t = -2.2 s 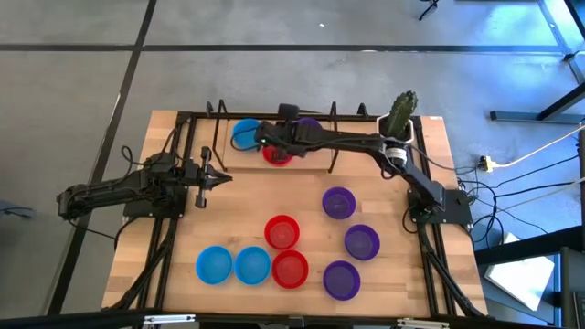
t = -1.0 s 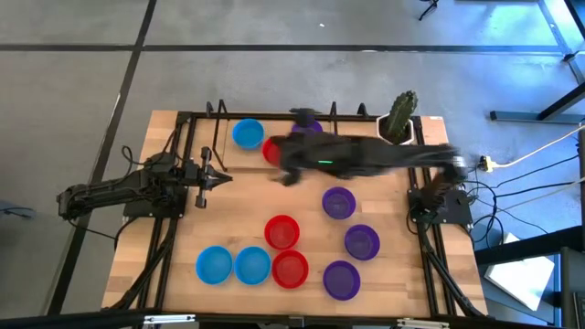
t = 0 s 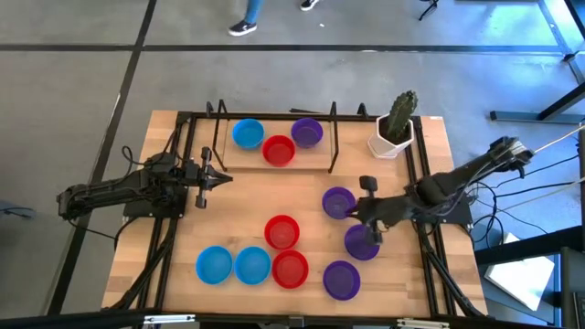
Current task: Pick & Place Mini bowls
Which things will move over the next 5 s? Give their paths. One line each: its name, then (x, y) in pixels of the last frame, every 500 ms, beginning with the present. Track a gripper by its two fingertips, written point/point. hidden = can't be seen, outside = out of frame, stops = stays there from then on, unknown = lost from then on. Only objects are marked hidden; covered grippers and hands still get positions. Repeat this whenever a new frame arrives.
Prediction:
purple mini bowl: (339, 203) (339, 203) (339, 203) (339, 203) (337, 201) (333, 198) (340, 194) (346, 180) (330, 160) (314, 140) hidden
robot's right gripper: (343, 215)/(343, 213) (331, 227)/(331, 216) (330, 227)/(331, 215) (332, 224)/(334, 212) (332, 218)/(333, 212) (319, 218)/(319, 218) (342, 208)/(342, 208) (346, 201)/(346, 201) (302, 177)/(302, 176) (298, 133)/(298, 132) (303, 132)/(303, 132)

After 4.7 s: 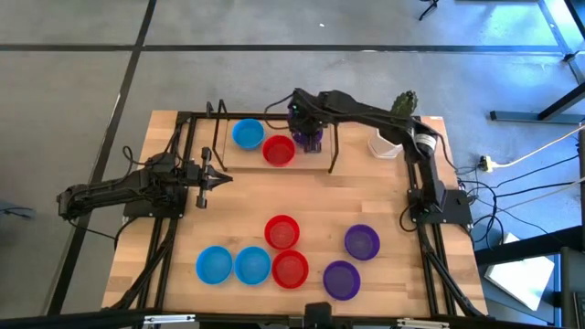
robot's left gripper: (233, 179)/(233, 179) (233, 179)/(233, 179) (233, 179)/(233, 179) (233, 179)/(233, 179) (233, 179)/(233, 179) (233, 179)/(233, 179) (233, 179)/(233, 180) (233, 179)/(233, 180) (233, 179)/(233, 180) (233, 179)/(233, 180) (224, 188)/(224, 188)
robot's right gripper: (303, 129)/(303, 128) (305, 134)/(305, 134) (305, 141)/(305, 141) (304, 143)/(304, 138) (307, 141)/(308, 133) (304, 139)/(305, 132) (271, 154)/(271, 153) (341, 172)/(341, 171) (374, 182)/(374, 181) (373, 189)/(373, 189) (369, 190)/(369, 190)

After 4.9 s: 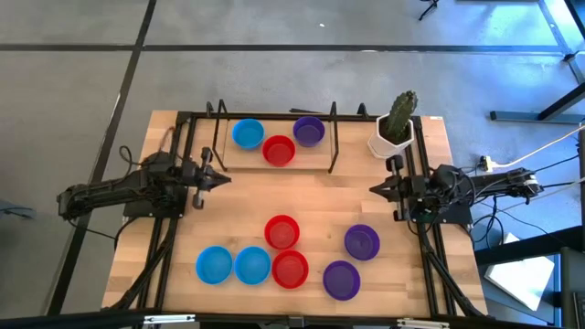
blue mini bowl: (214, 265) (214, 265) (214, 265) (214, 265) (214, 265) (214, 265) (212, 263) (211, 260) (213, 256) (214, 252) (226, 232)
robot's left gripper: (231, 180)/(231, 180) (192, 185)/(192, 185) (237, 195)/(236, 196) (227, 228)/(226, 236) (214, 235)/(214, 250) (213, 238)/(213, 253) (213, 241)/(212, 250) (213, 244)/(213, 244) (222, 235)/(222, 235) (217, 238)/(217, 238) (223, 202)/(223, 202)

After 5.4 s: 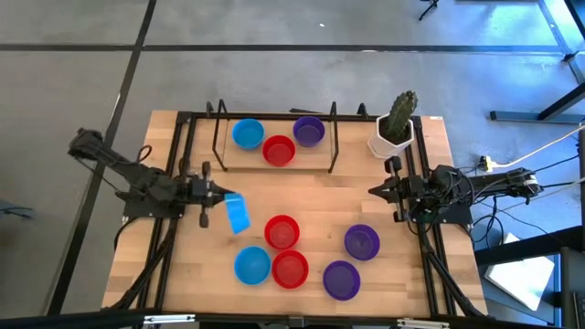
blue mini bowl: (237, 213) (228, 200) (226, 197) (224, 188) (222, 170) (229, 116) (241, 113) (247, 127) stops
robot's left gripper: (236, 194)/(236, 195) (228, 182)/(228, 182) (224, 180)/(224, 180) (225, 180)/(225, 181) (216, 154)/(216, 154) (211, 95)/(212, 95) (229, 98)/(229, 98) (242, 117)/(242, 117) stops

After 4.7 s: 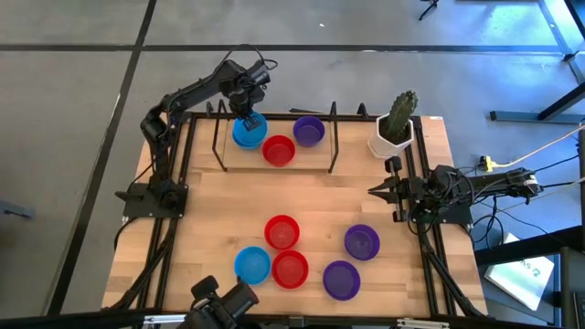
robot's left gripper: (242, 118)/(242, 118) (243, 119)/(243, 119) (238, 125)/(239, 126) (239, 117)/(242, 123) (235, 109)/(236, 113) (235, 151)/(235, 151) (212, 175)/(212, 175) (224, 187)/(223, 187) stops

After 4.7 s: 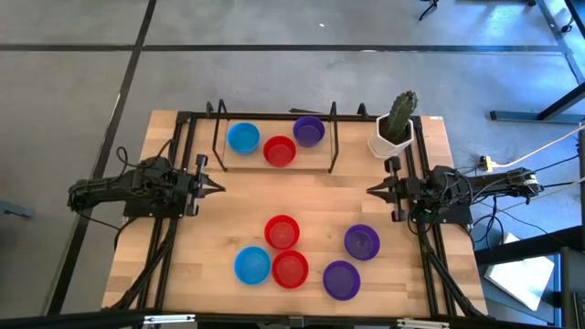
red mini bowl: (282, 232) (282, 232) (282, 232) (282, 232) (282, 232) (282, 232) (282, 232) (282, 232) (302, 225) (323, 218) (344, 210)
robot's right gripper: (366, 192)/(366, 191) (365, 191)/(365, 190) (336, 195)/(336, 195) (287, 208)/(286, 207) (281, 220)/(279, 218) (276, 226)/(270, 213) (278, 227)/(272, 214) (279, 227)/(274, 215) (277, 217)/(276, 216) (282, 202)/(282, 201) (339, 188)/(339, 188)

